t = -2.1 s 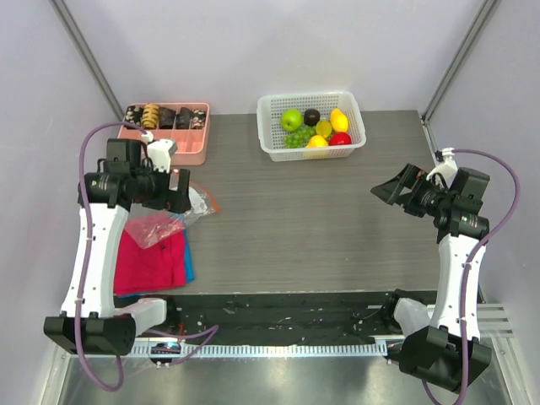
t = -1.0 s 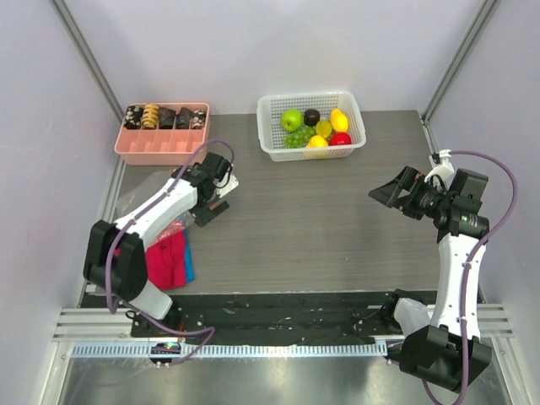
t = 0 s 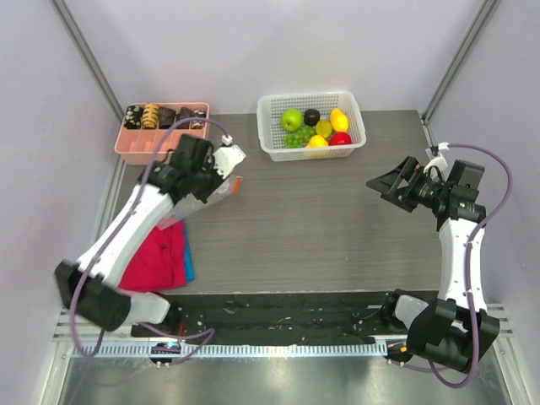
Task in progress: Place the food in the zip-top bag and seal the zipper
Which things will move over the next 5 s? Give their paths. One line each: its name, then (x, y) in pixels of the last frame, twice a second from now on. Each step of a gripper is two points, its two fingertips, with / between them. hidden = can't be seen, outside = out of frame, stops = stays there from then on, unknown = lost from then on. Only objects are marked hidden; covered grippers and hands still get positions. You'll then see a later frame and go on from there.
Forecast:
clear zip-top bag with orange zipper: (194, 197) (249, 212) (251, 231) (250, 234) (256, 230) (255, 205) (260, 191) (254, 190) (245, 192) (235, 193) (229, 192)
robot's left gripper: (212, 189)/(212, 190) (245, 189)/(245, 189) (257, 206)/(257, 206) (258, 211)/(258, 211) (256, 199)/(259, 207) (200, 144)/(227, 150) (228, 183)/(245, 187) (248, 189)/(263, 194) (220, 173)/(220, 173) (222, 181)/(222, 181) (231, 177)/(232, 177)
robot's right gripper: (368, 183)/(381, 194) (343, 184)/(359, 181) (315, 200)/(329, 177) (294, 217)/(301, 192) (291, 207)/(291, 207) (292, 197)/(293, 197) (275, 188)/(275, 188) (269, 184)/(269, 184) (291, 186)/(291, 186) (292, 195)/(299, 195) (297, 146)/(317, 141)

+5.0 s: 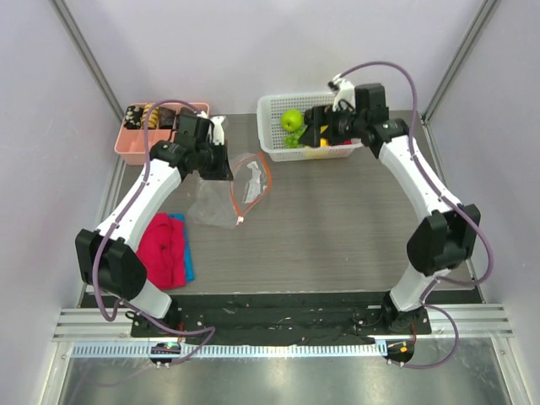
clear zip-top bag with orange zipper: (229, 192) (232, 189) (233, 189) (230, 191) (231, 188) (233, 187) (237, 186) (244, 186) (246, 185) (239, 183) (239, 183)
red apple: (340, 142) (340, 142) (339, 142) (337, 142) (335, 138) (330, 122) (298, 122) (255, 160) (240, 189) (230, 188) (227, 194)
robot's left gripper: (232, 177)/(232, 177) (234, 174)/(235, 174) (235, 173)/(235, 173) (236, 175)/(236, 175) (237, 171)/(237, 171) (240, 172)/(241, 172) (243, 166)/(243, 166) (242, 159)/(243, 159) stops
robot's right gripper: (301, 141)/(321, 136) (327, 131)/(350, 129) (327, 141)/(349, 138) (327, 139)/(343, 137) (327, 136)/(342, 133) (324, 112)/(339, 111) (292, 112)/(303, 115) (253, 149)/(264, 149) (249, 159)/(268, 154) (306, 119)/(328, 121) (308, 142)/(332, 145)

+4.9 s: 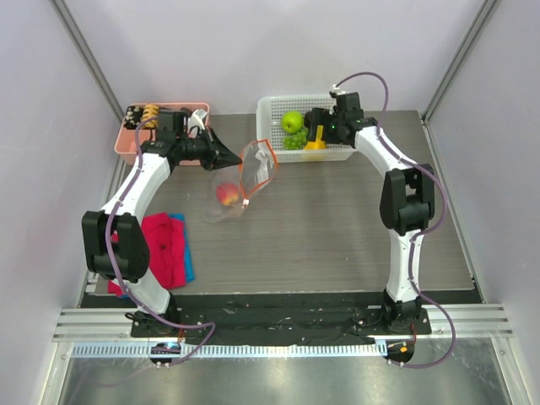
yellow pear: (314, 149) (313, 150) (316, 144) (308, 112) (262, 155) (249, 177) (243, 193) stops
green apple: (292, 121) (292, 122) (292, 122) (292, 122) hidden hidden (292, 122) (292, 122) (290, 122) (291, 117) (296, 95)
robot's right gripper: (308, 138)/(332, 140) (305, 148)/(327, 150) (312, 141)/(326, 144) (309, 104)/(322, 106) (258, 161)/(271, 154) (250, 161)/(272, 149) (290, 100)/(314, 97) (285, 123)/(307, 121) (281, 125)/(302, 122) (286, 127)/(300, 125) (294, 98)/(309, 96)

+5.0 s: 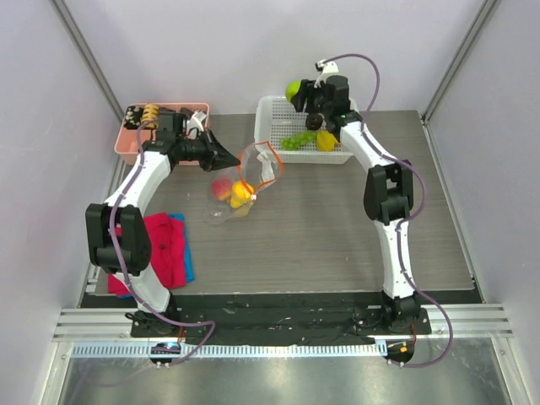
yellow pear: (241, 193) (240, 193) (239, 193) (234, 199) (229, 202) (229, 202) (228, 203) (227, 203) stops
green apple: (298, 92) (276, 124) (254, 167) (244, 174) (239, 179) (239, 179) (239, 180) stops
yellow mango: hidden hidden (338, 128) (338, 129) (338, 130) (338, 131) (335, 120) (331, 95) (286, 146) (262, 167) (244, 190)
robot's right gripper: (293, 100)/(308, 98) (291, 112)/(305, 106) (257, 176)/(268, 165) (272, 140)/(292, 128) (327, 121)/(345, 119) (330, 129)/(346, 128) (328, 130)/(342, 130) (328, 111)/(344, 111) (283, 151)/(295, 150) (259, 173)/(270, 177) (247, 164)/(266, 170)

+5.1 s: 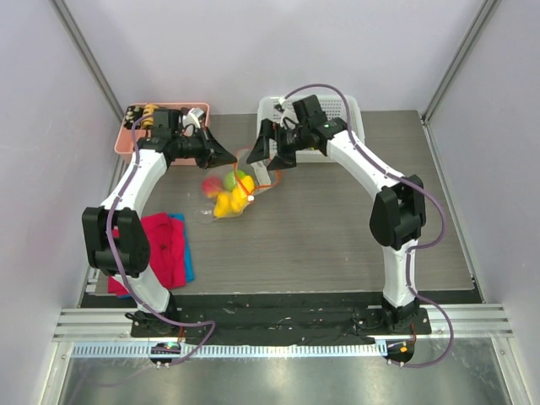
dark purple round fruit: hidden (315, 121) (315, 121) (315, 121) (315, 121) (290, 141) (268, 161) (257, 174) (260, 180) stops
robot's right gripper: (249, 161)/(268, 168) (311, 103)/(332, 110) (311, 120)/(332, 125) (307, 118)/(328, 121) (307, 122)/(320, 124) (310, 101)/(324, 101) (262, 176)/(273, 172) (247, 172)/(265, 165) (301, 124)/(322, 123) (308, 148)/(330, 146) (323, 141)/(329, 141)

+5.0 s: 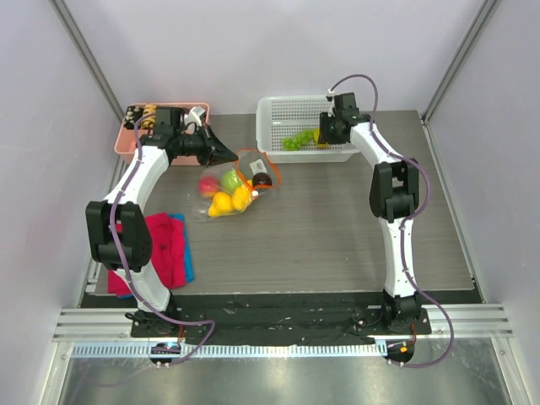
yellow starfruit: (321, 138) (327, 130) (329, 127) (329, 127) (329, 126) (331, 123) (333, 122) (332, 122) (327, 120) (322, 120) (319, 121)
robot's right gripper: (320, 142)/(330, 142) (330, 128)/(333, 128) (318, 112)/(341, 113) (320, 115)/(343, 122) (316, 124)/(337, 131) (322, 126)/(332, 129) (329, 113)/(329, 113) (321, 102)/(339, 109) (325, 112)/(341, 124) (322, 112)/(336, 124) (322, 112)/(329, 118)

